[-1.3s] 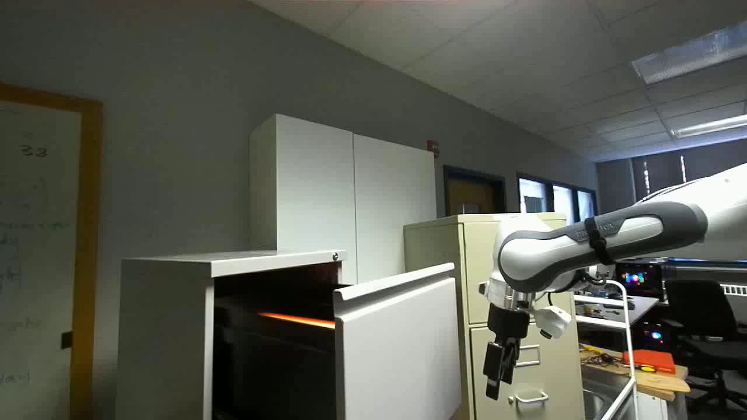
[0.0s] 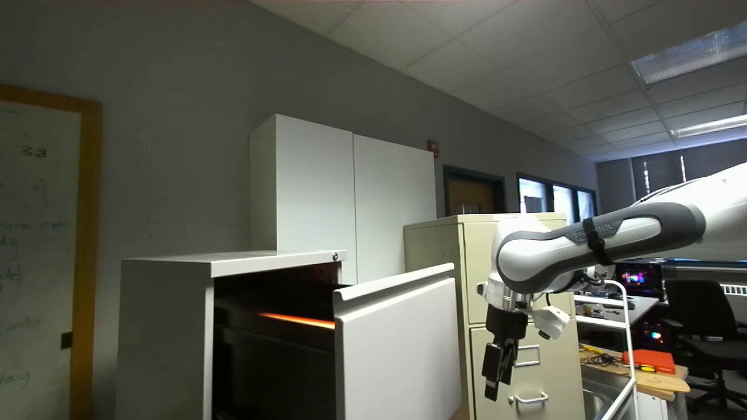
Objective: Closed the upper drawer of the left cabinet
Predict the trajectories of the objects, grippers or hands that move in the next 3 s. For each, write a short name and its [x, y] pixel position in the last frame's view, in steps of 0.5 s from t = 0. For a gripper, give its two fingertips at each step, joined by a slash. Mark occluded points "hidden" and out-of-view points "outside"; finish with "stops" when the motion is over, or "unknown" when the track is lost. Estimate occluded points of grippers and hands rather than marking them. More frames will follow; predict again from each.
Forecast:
light gray cabinet drawer: [341, 352] [341, 352] [341, 352] [334, 352] [317, 349] [302, 346] [288, 342]
gripper: [505, 384]/[492, 399] [487, 375]/[476, 393] [460, 370]/[452, 380] [431, 361]/[430, 361] [391, 331]/[391, 331] [358, 310]/[357, 310] [330, 297]/[329, 297]

